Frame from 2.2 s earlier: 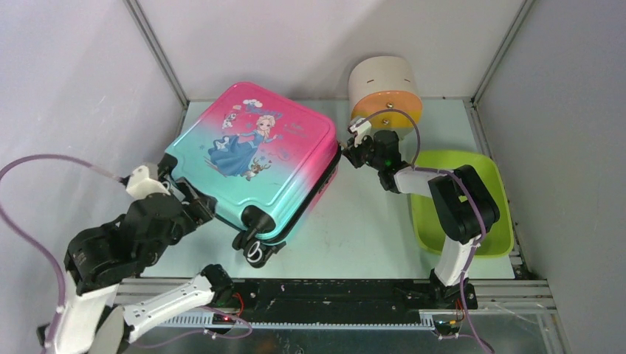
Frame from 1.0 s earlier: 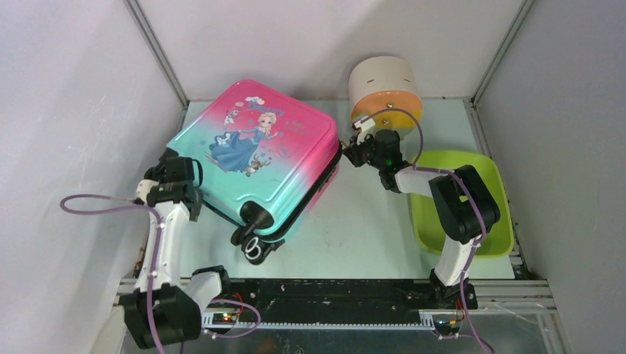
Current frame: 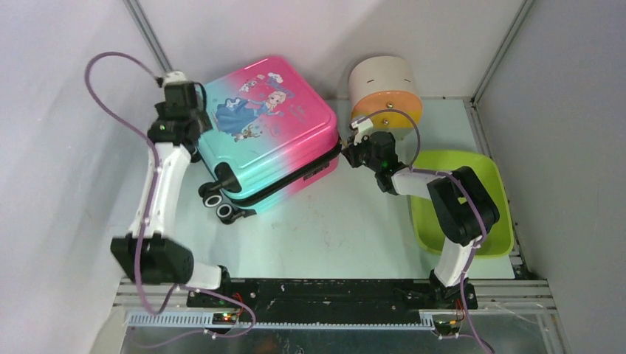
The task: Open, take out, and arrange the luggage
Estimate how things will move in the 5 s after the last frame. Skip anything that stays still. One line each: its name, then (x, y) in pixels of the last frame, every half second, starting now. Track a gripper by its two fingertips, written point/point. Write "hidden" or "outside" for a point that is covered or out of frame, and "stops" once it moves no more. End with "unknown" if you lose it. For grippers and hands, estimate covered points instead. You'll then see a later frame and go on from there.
pink and teal suitcase: (259, 136) (259, 136) (258, 136) (255, 137) (253, 138) (241, 147) (232, 158) stops
robot's left gripper: (179, 130)/(199, 123) (240, 102)/(263, 109) (308, 74)/(327, 74) (340, 89)/(353, 86) (330, 108)/(341, 108) (315, 147)/(325, 147) (289, 178)/(298, 178) (281, 178)/(290, 177) (267, 194)/(279, 200) (290, 223)/(297, 237) (291, 217)/(298, 231)
robot's right gripper: (341, 150)/(342, 150) (341, 152)/(341, 151) (340, 152)/(341, 152) (341, 153)/(342, 152) (336, 164)/(337, 163) (315, 195)/(316, 194) (294, 230)/(295, 229) (303, 217)/(304, 216) (308, 209)/(308, 208) stops

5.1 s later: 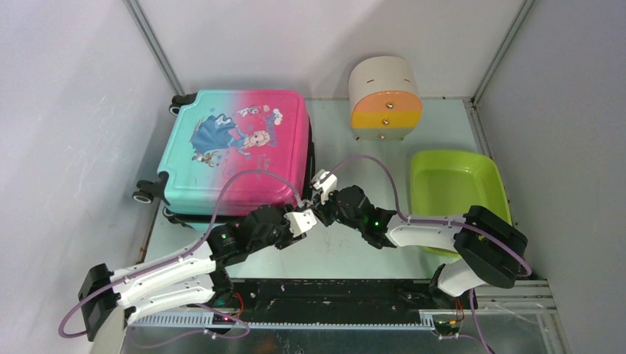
pink and teal suitcase: (234, 159) (235, 158) (234, 158) (234, 160) (234, 161) (234, 164) (249, 157) (270, 149) (252, 164) (233, 178) (231, 180)
robot's left gripper: (291, 216)/(298, 230) (290, 211)/(297, 225) (291, 217)/(291, 219) (287, 226)/(287, 226) (286, 228)/(287, 229) (287, 237)/(288, 238) (288, 259)/(288, 259) (277, 219)/(282, 228) (207, 171)/(225, 168) (215, 177)/(244, 179) (253, 117)/(279, 122)
robot's right gripper: (309, 206)/(310, 205) (310, 204)/(311, 203) (310, 203)/(311, 202) (309, 204)/(310, 203) (309, 195)/(310, 194) (313, 179)/(314, 178) (322, 156)/(323, 155) (343, 142)/(344, 142) (321, 181)/(322, 180) (286, 221)/(287, 220) (285, 219)/(286, 217)

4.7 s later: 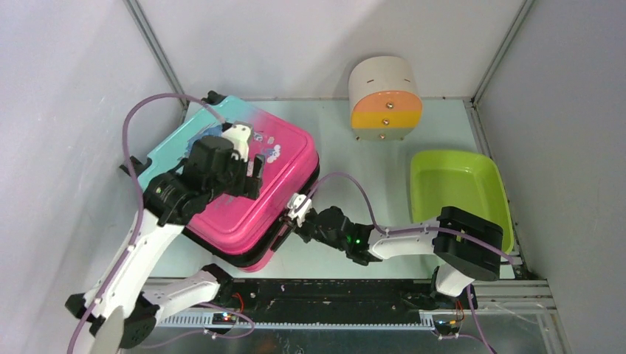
pink and teal suitcase: (231, 180) (231, 180) (231, 180) (231, 180) (230, 180) (229, 179) (227, 172) (237, 172) (249, 177) (254, 182) (256, 183)
robot's left gripper: (233, 173)/(261, 181) (278, 104)/(301, 105) (291, 113)/(304, 113) (299, 124)/(306, 126) (301, 126)/(304, 127) (305, 130)/(308, 131) (309, 137)/(311, 138) (307, 172)/(308, 173) (292, 188)/(302, 195) (300, 202)/(312, 213) (314, 216)/(325, 227)
robot's right gripper: (285, 219)/(286, 218) (285, 219)/(285, 218) (286, 219)/(286, 218) (288, 216)/(289, 214) (301, 199)/(302, 197) (312, 180)/(313, 179) (313, 167)/(314, 166) (326, 167)/(327, 166) (334, 188)/(335, 187) (337, 196)/(338, 195) (339, 198)/(340, 197)

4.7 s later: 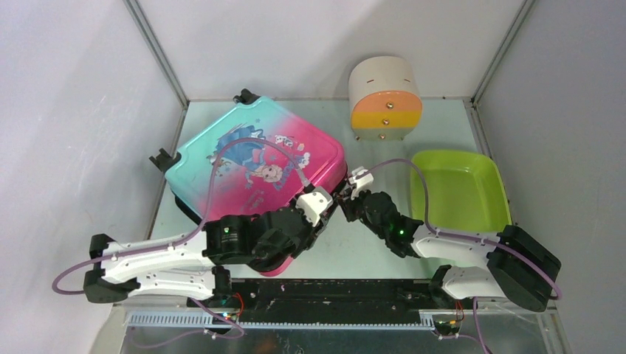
pink and teal suitcase: (255, 183) (256, 184) (257, 184) (262, 185) (268, 187) (272, 189) (271, 189) (267, 186) stops
robot's left gripper: (314, 214)/(325, 225) (301, 230)/(313, 241) (300, 235)/(311, 245) (309, 245)/(309, 245) (315, 245)/(315, 245) (306, 255)/(306, 255) (304, 253)/(304, 253) (289, 252)/(289, 252) (282, 247)/(282, 247) stops
robot's right gripper: (338, 196)/(339, 196) (339, 199)/(340, 198) (340, 200)/(341, 199) (345, 203)/(346, 202) (356, 198)/(357, 198) (400, 163)/(400, 163) (378, 178)/(384, 174) (346, 211)/(353, 202) (339, 216)/(346, 206) (347, 215)/(358, 207) (335, 224)/(344, 217)

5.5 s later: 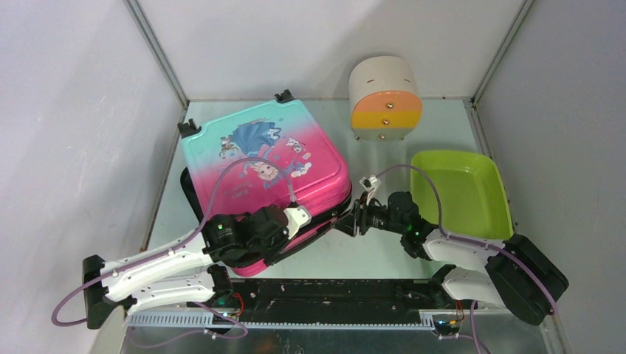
robot's left gripper: (283, 246)/(283, 246) (285, 244)/(285, 244) (290, 244)/(290, 244) (287, 248)/(287, 248) (286, 247)/(286, 247) (282, 241)/(282, 241) (277, 239)/(277, 240) (300, 201)/(316, 218) (236, 175)/(266, 188) (204, 183)/(237, 188) (203, 185)/(235, 190)
robot's right gripper: (331, 223)/(336, 219) (350, 212)/(351, 212) (366, 197)/(366, 197) (363, 186)/(363, 186) (354, 172)/(355, 172) (343, 163)/(344, 163) (363, 139)/(376, 137) (368, 174)/(380, 182) (340, 204)/(352, 215) (325, 212)/(336, 223) (324, 211)/(331, 216)

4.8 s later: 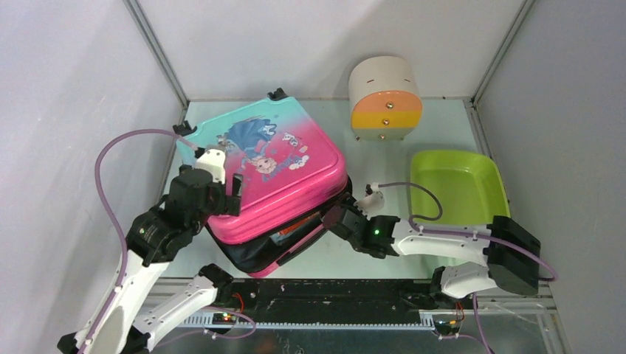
pink and teal suitcase: (264, 182) (257, 172) (252, 166) (249, 162) (250, 162) (250, 162) (250, 162) (251, 161) (255, 155) (262, 141) (264, 135)
robot's left gripper: (206, 187)/(238, 192) (180, 171)/(214, 170) (166, 168)/(200, 157) (174, 173)/(201, 152) (181, 185)/(202, 161) (190, 183)/(211, 160) (192, 182)/(212, 160) (161, 163)/(187, 143) (212, 163)/(236, 169) (254, 186)/(265, 212) (282, 196)/(283, 222)
robot's right gripper: (323, 211)/(333, 219) (328, 191)/(329, 192) (327, 164)/(329, 164) (310, 153)/(328, 145) (285, 204)/(294, 172) (274, 218)/(275, 195) (270, 211)/(270, 194) (264, 175)/(265, 173) (290, 123)/(291, 123) (304, 96)/(305, 95) (314, 81)/(315, 80)

